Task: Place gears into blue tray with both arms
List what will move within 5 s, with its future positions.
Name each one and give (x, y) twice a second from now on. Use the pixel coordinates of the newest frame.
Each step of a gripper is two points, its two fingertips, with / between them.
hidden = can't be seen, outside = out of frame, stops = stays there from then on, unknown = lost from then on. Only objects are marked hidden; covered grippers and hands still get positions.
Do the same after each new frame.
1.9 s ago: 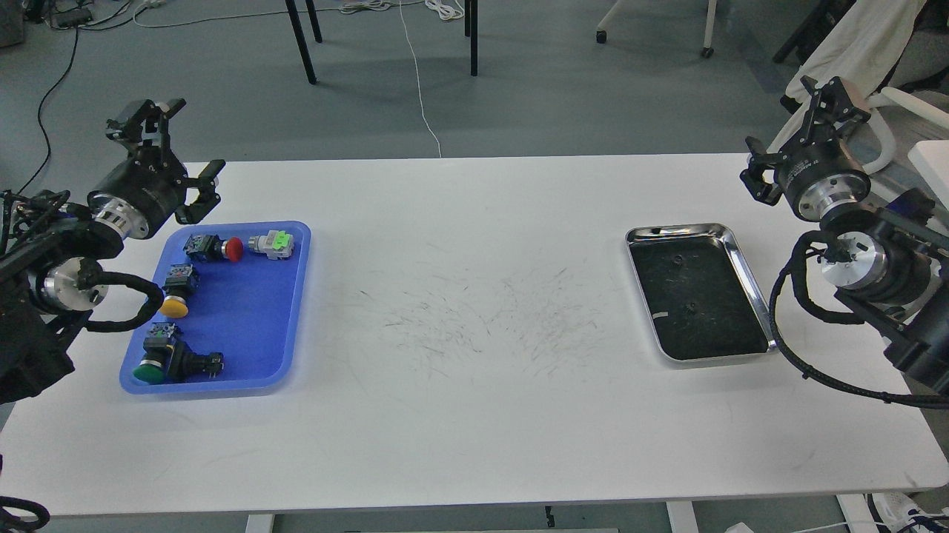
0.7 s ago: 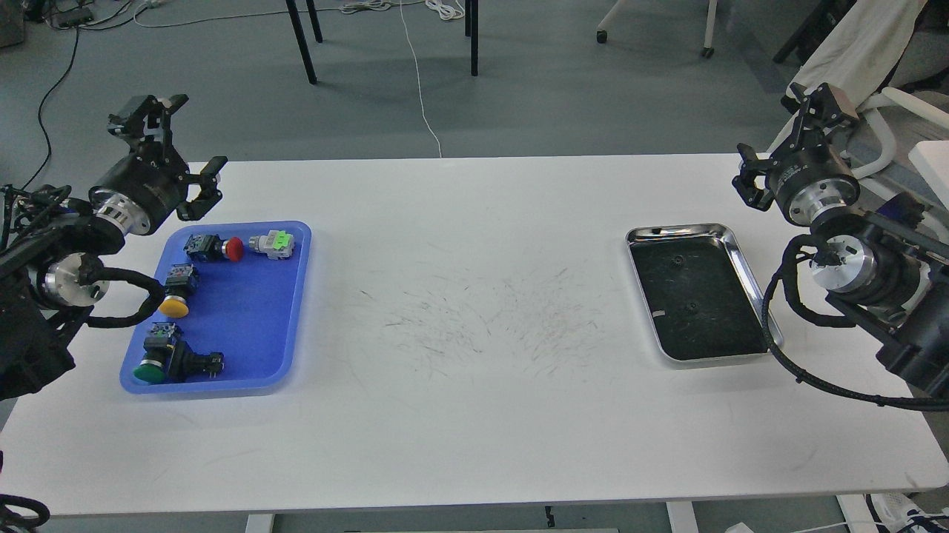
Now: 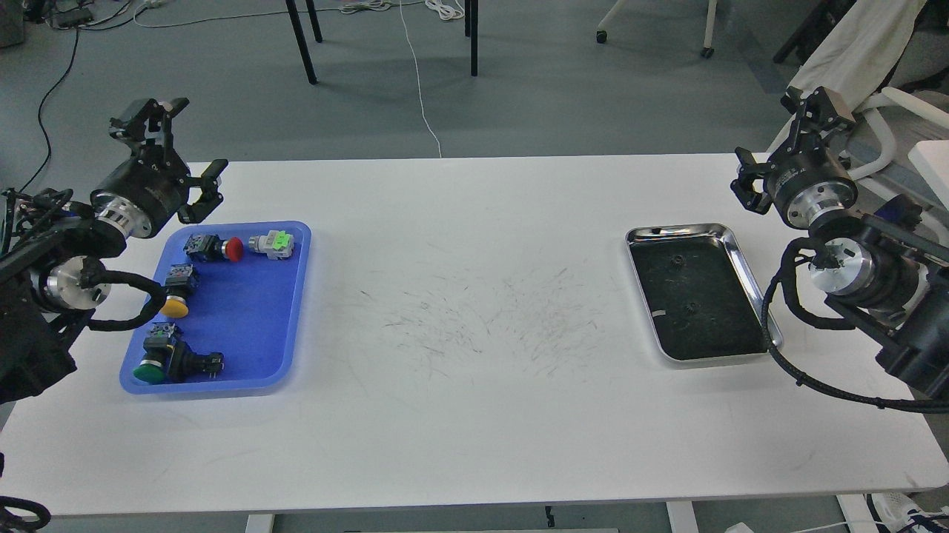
small black gear: (678, 262) (678, 262) (678, 262) (678, 262) (678, 262) (678, 262) (678, 262) (678, 262) (678, 262) (675, 264) (666, 230)
robot's right gripper: (796, 91)/(746, 146) (802, 87)/(758, 145) (771, 64)/(777, 122) (727, 126)/(773, 152) (677, 201)/(730, 195) (671, 256)/(716, 247) (672, 258)/(714, 250) (674, 261)/(707, 254) (670, 264)/(689, 260) (675, 268)/(677, 267) (671, 238)/(672, 238)

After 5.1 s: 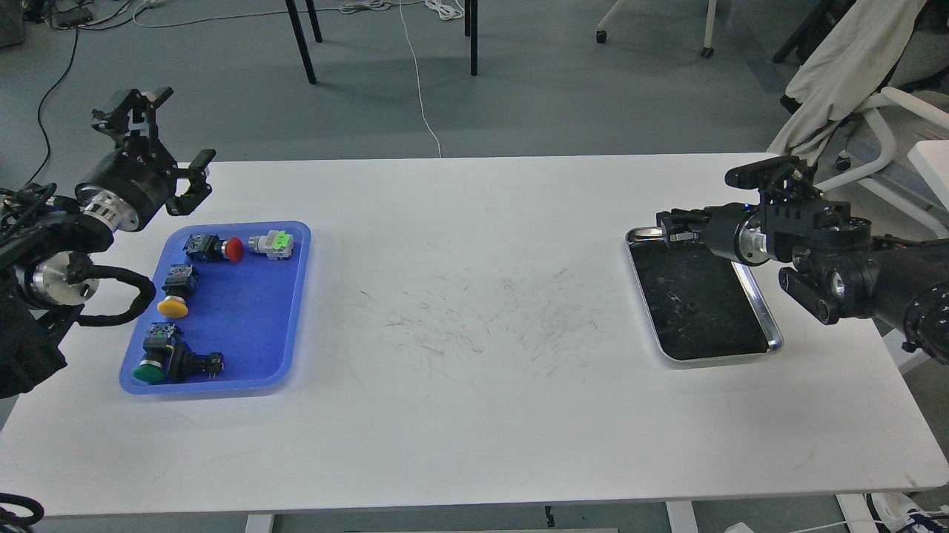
small black gear: (663, 219) (567, 207) (470, 196) (429, 236) (421, 285) (423, 334) (436, 342) (436, 345) (434, 350) stops
robot's left gripper: (168, 93)/(210, 149) (139, 81)/(184, 139) (124, 74)/(170, 133) (117, 71)/(165, 131) (106, 64)/(155, 124) (85, 57)/(136, 119) (77, 51)/(129, 115) (73, 51)/(126, 115) (73, 51)/(125, 115) (76, 52)/(127, 116) (117, 82)/(151, 146)
robot's right gripper: (667, 217)/(667, 217) (535, 175)/(536, 174) (476, 189)/(477, 189) (426, 248)/(426, 247) (424, 288)/(424, 287) (426, 336)/(427, 336) (440, 345)/(440, 345) (437, 354)/(443, 343) (435, 360)/(454, 328) (420, 241)/(451, 216) (500, 93)/(537, 97)

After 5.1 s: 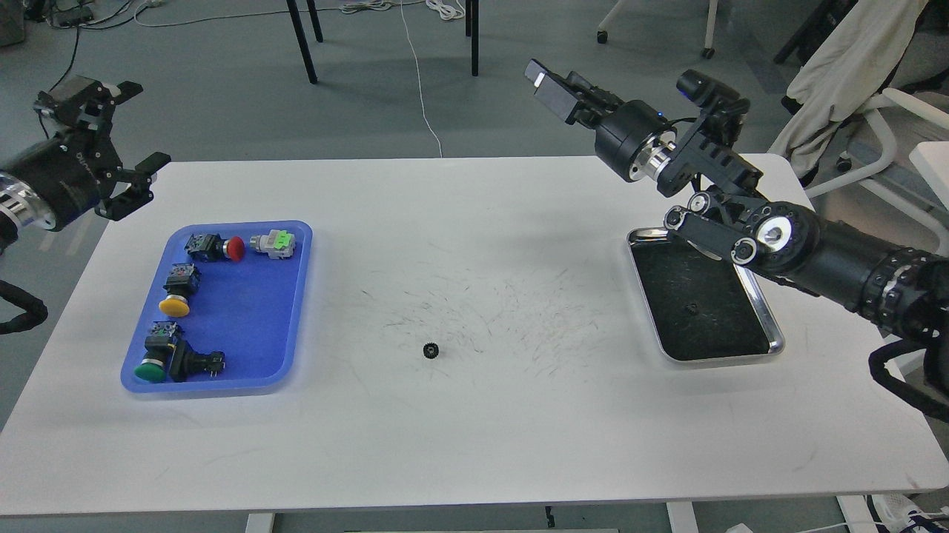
robot's left gripper: (141, 89)/(168, 153) (233, 139)/(231, 195) (302, 189)/(279, 221) (351, 288)/(314, 274) (349, 181)/(317, 181) (228, 37)/(241, 99) (83, 64)/(138, 127) (65, 68)/(112, 133) (124, 78)/(165, 142) (300, 132)/(290, 180) (388, 217)/(350, 217)
robot's right gripper: (534, 70)/(570, 82) (707, 17)/(719, 63) (776, 49)/(764, 103) (773, 59)/(758, 113) (788, 65)/(774, 118) (783, 76)/(769, 128) (780, 103)/(768, 154) (774, 105)/(761, 156) (745, 112)/(734, 161) (740, 119)/(728, 167) (738, 109)/(726, 159)

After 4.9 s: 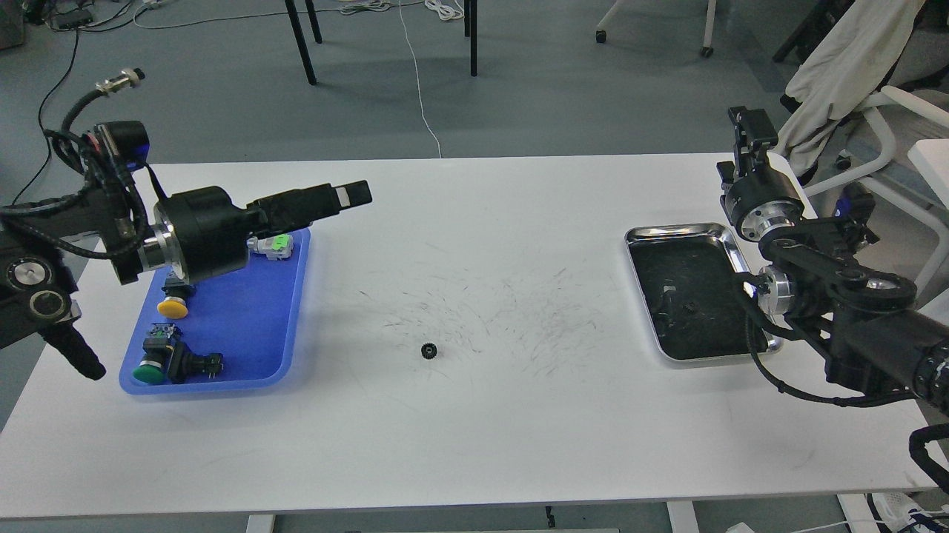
small black gear: (430, 351) (430, 351) (430, 351) hidden (430, 351) (430, 351) (430, 351) (431, 351) (416, 334) (365, 292) (278, 244)
robot's left gripper: (369, 190)/(336, 203) (448, 271)/(411, 232) (509, 308)/(479, 269) (504, 355)/(483, 323) (475, 368)/(455, 335) (448, 353)/(430, 322) (447, 359)/(434, 337) (446, 362)/(438, 349) (438, 356)/(437, 353) (377, 283)/(375, 280) (275, 242)/(271, 240)
robot's right gripper: (737, 112)/(725, 161) (746, 98)/(734, 148) (794, 62)/(777, 116) (804, 73)/(784, 126) (801, 74)/(783, 127) (798, 75)/(779, 128) (796, 77)/(779, 130) (796, 79)/(778, 132) (795, 85)/(778, 137) (795, 91)/(778, 143) (786, 88)/(770, 140)

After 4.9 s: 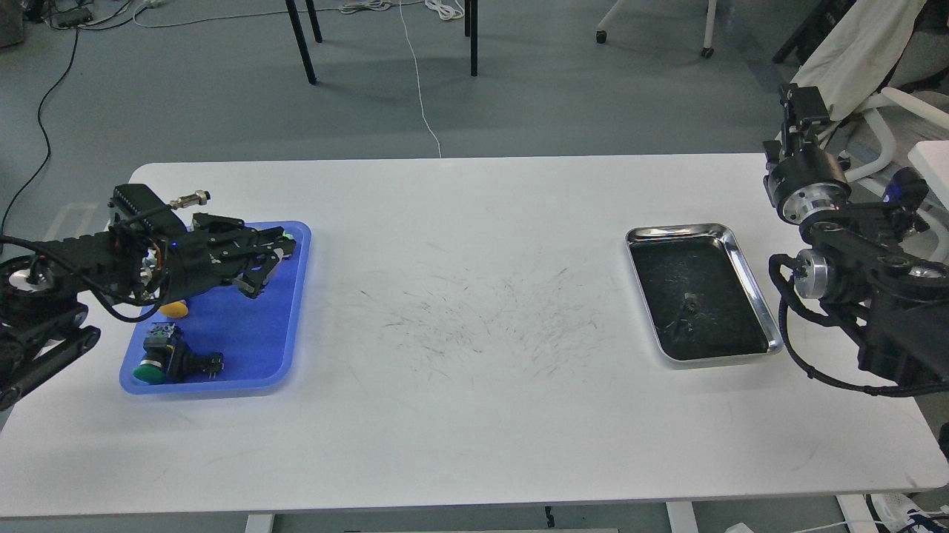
small black gear: (283, 237) (265, 263) (249, 280) (237, 286) (234, 290) stops
robot's left gripper: (284, 240)/(281, 237) (266, 263)/(263, 261) (258, 281)/(254, 279) (245, 285)/(240, 282) (247, 287)/(227, 277) (216, 221)/(187, 216) (82, 62)/(86, 100) outside/(109, 47) (145, 6)/(182, 56) (174, 29)/(216, 96) (192, 45)/(232, 106)
robot's right gripper: (789, 89)/(772, 140) (785, 88)/(769, 139) (785, 89)/(769, 141) (786, 90)/(770, 142) (787, 90)/(771, 142) (790, 94)/(774, 145) (789, 97)/(774, 149) (790, 75)/(770, 130) (759, 92)/(762, 142) (730, 177)/(766, 199) (756, 219)/(802, 227)

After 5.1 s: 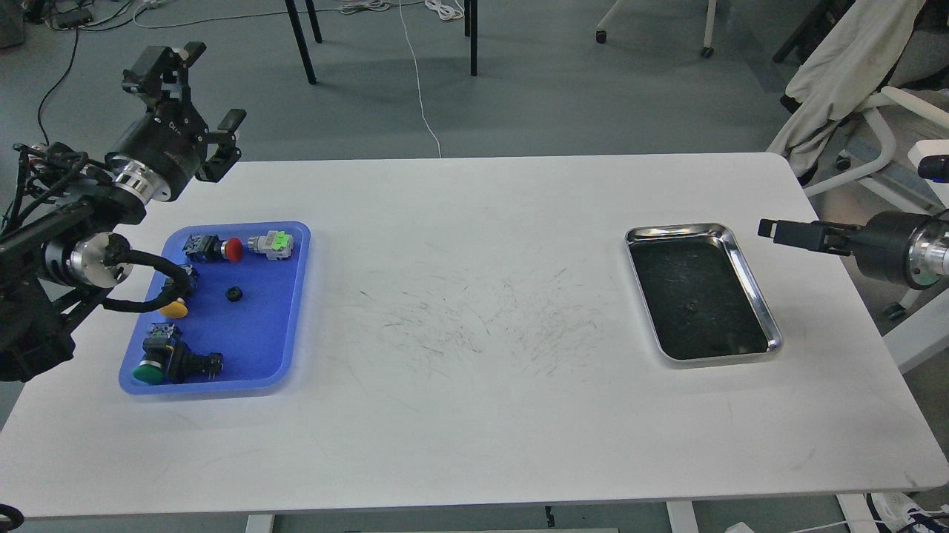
robot's left gripper: (199, 48)/(239, 108) (200, 53)/(241, 112) (186, 43)/(231, 103) (171, 42)/(217, 102) (159, 40)/(206, 100) (157, 39)/(205, 99) (154, 38)/(202, 98) stops
robot's right gripper: (764, 229)/(810, 234) (746, 269)/(791, 257) (684, 295)/(723, 275) (699, 316)/(732, 293) (672, 317)/(703, 294) (681, 319)/(701, 302) (694, 318)/(701, 312) (693, 298)/(694, 298) (666, 295)/(693, 272) (665, 265)/(698, 246) (654, 285)/(693, 263)

